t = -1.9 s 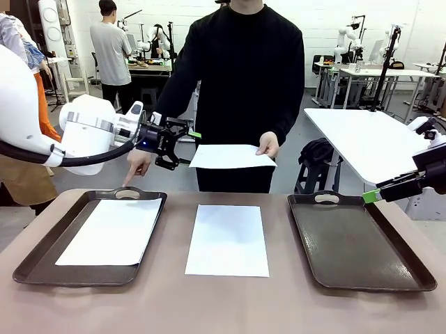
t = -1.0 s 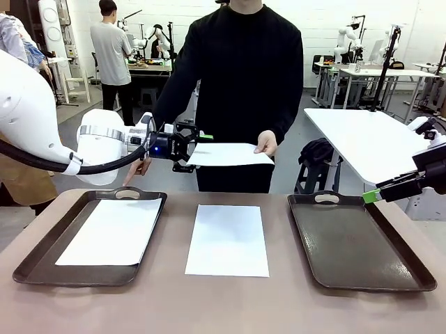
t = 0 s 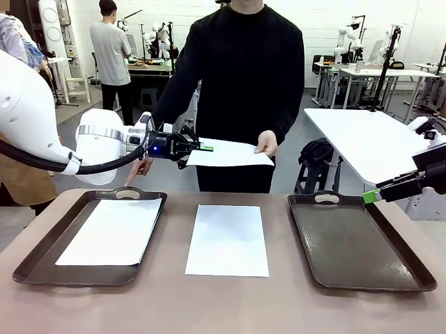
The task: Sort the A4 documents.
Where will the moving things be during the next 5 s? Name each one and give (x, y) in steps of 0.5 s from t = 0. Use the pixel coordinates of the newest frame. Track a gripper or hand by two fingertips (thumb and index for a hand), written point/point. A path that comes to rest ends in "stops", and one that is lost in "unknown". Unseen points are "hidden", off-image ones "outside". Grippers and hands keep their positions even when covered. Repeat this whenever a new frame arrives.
white A4 sheet: (229, 153) (229, 157) (215, 161) (218, 163) (218, 163) (215, 164) (199, 174) (171, 198) (148, 210) (127, 220) (114, 220)
hand on the right: (255, 152)/(261, 156) (259, 151)/(262, 156) (259, 176)/(264, 178) (270, 185)/(274, 187) stops
robot's left gripper: (213, 151)/(213, 152) (212, 151)/(212, 151) (212, 151)/(212, 151) (212, 151)/(212, 151) (212, 151)/(212, 151) (212, 151)/(212, 151) (194, 154)/(194, 154) (168, 181)/(168, 182) (133, 195)/(133, 195) (115, 204)/(115, 204) (104, 202)/(101, 203)

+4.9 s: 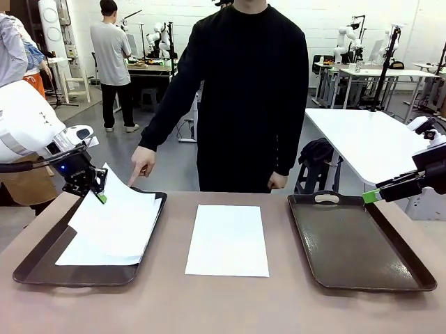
white A4 sheet: (115, 219) (112, 224) (106, 228) (108, 230) stops
hand on the left: (146, 176)/(129, 186) (147, 176)/(129, 188) (148, 176)/(130, 187) (157, 170)/(142, 177) (187, 169)/(179, 171) (197, 174)/(193, 177) (199, 180)/(194, 183) (197, 179)/(192, 182) (197, 180)/(192, 184) (197, 181)/(192, 184) (197, 187)/(192, 191)
robot's left gripper: (105, 201)/(102, 202) (109, 205)/(95, 209) (99, 202)/(71, 203) (100, 201)/(69, 202) (100, 201)/(69, 202) (100, 201)/(69, 202) (106, 195)/(77, 195) (133, 147)/(104, 143) (151, 150)/(132, 147) (137, 159)/(123, 151) (140, 160)/(125, 154)

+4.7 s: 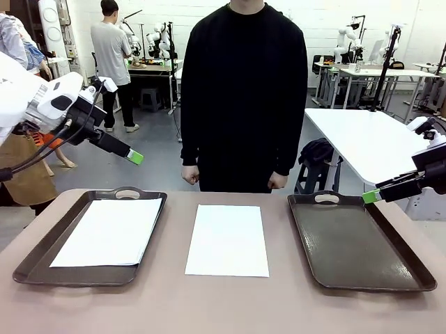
white A4 sheet: (228, 239) (228, 239) (228, 239) (228, 239) (229, 239) (229, 219) (227, 164) (228, 151) (228, 142) (229, 135) (228, 134)
hand on the left: (197, 181)/(192, 184) (198, 190)/(191, 195) (199, 200)/(190, 206) (203, 203)/(194, 209) (202, 205)/(197, 204) (194, 191)/(191, 193) (197, 160)/(193, 165) (203, 147)/(199, 153) (205, 136)/(208, 147) (206, 127)/(215, 143) (202, 130)/(214, 144)
hand on the right: (268, 187)/(272, 189) (261, 191)/(269, 199) (254, 194)/(266, 209) (244, 197)/(252, 212) (244, 198)/(252, 212) (246, 188)/(255, 199) (245, 161)/(250, 165) (252, 151)/(246, 156) (259, 142)/(247, 149) (264, 135)/(248, 143) (262, 133)/(247, 141)

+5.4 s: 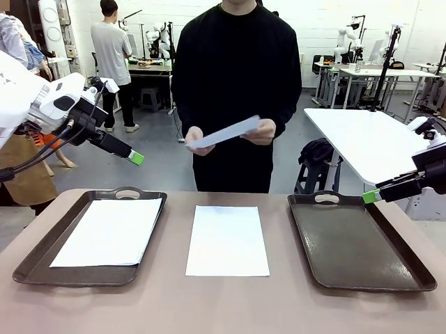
white A4 sheet: (224, 133) (231, 141) (235, 161) (231, 164) (231, 162) (231, 160) stops
hand on the left: (199, 138)/(209, 148) (195, 141)/(211, 144) (155, 174)/(141, 182) (125, 173)/(102, 184) (129, 172)/(107, 183) (133, 171)/(112, 182) (137, 170)/(116, 180) (139, 170)/(117, 181) stops
hand on the right: (250, 129)/(242, 136) (251, 141)/(244, 147) (257, 157)/(263, 159) (254, 159)/(262, 161) (255, 158)/(262, 160) stops
robot's left gripper: (141, 161)/(126, 154) (141, 161)/(126, 154) (141, 161)/(126, 154) (141, 161)/(126, 154) (141, 160)/(126, 154) (149, 150)/(134, 155) (178, 154)/(165, 170) (197, 149)/(189, 169) (207, 145)/(201, 166) (213, 153)/(211, 163) (213, 158)/(213, 158)

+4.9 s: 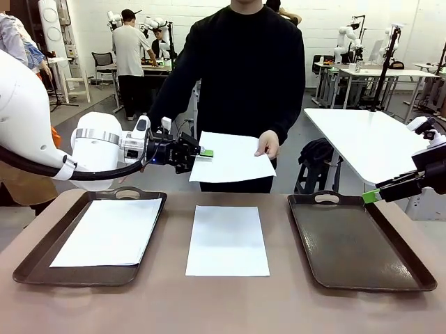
white A4 sheet: (230, 158) (230, 157) (225, 170) (221, 170) (217, 170) (212, 174) (184, 187) (163, 204) (149, 217) (129, 230) (107, 232)
hand on the right: (256, 155)/(263, 158) (255, 155)/(262, 158) (268, 160)/(270, 166) (269, 173)/(272, 177) (270, 186)/(274, 188) stops
robot's left gripper: (213, 158)/(213, 159) (213, 156)/(213, 157) (213, 157)/(213, 157) (213, 157)/(213, 157) (213, 157)/(213, 157) (211, 159)/(211, 160) (180, 165)/(180, 166) (155, 183)/(155, 184) (147, 198)/(147, 198) (121, 212)/(121, 212) (91, 216)/(91, 216)

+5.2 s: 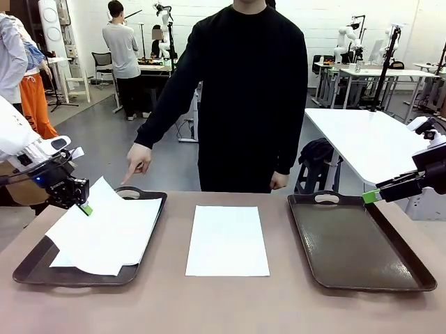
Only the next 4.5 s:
white A4 sheet: (101, 230) (106, 228) (107, 229) (108, 229) stops
hand on the left: (144, 173)/(122, 184) (144, 173)/(122, 184) (144, 173)/(122, 183) (147, 171)/(127, 181) (163, 164)/(151, 168) (193, 173)/(188, 177) (198, 180)/(193, 183) stops
robot's left gripper: (89, 214)/(89, 214) (96, 211)/(93, 213) (102, 209)/(86, 216) (100, 206)/(75, 215) (101, 203)/(75, 213) (102, 203)/(76, 213) (101, 203)/(76, 213) (103, 203)/(77, 212) (147, 173)/(125, 168) (143, 138)/(129, 133)

